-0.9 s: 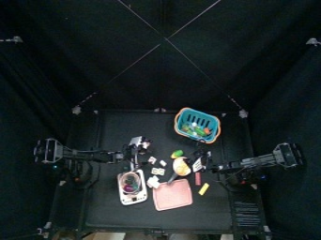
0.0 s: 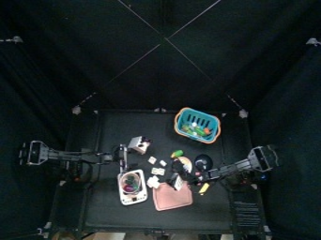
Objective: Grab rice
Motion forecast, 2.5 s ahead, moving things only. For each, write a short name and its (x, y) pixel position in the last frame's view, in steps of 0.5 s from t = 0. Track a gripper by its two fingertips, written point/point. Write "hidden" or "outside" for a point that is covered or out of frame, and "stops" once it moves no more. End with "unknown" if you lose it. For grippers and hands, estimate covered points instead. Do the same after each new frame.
right gripper: (172, 161)/(177, 158) (165, 167)/(172, 162) (159, 172)/(167, 166) (152, 177)/(161, 170) (151, 179)/(161, 171) (151, 180)/(161, 172)

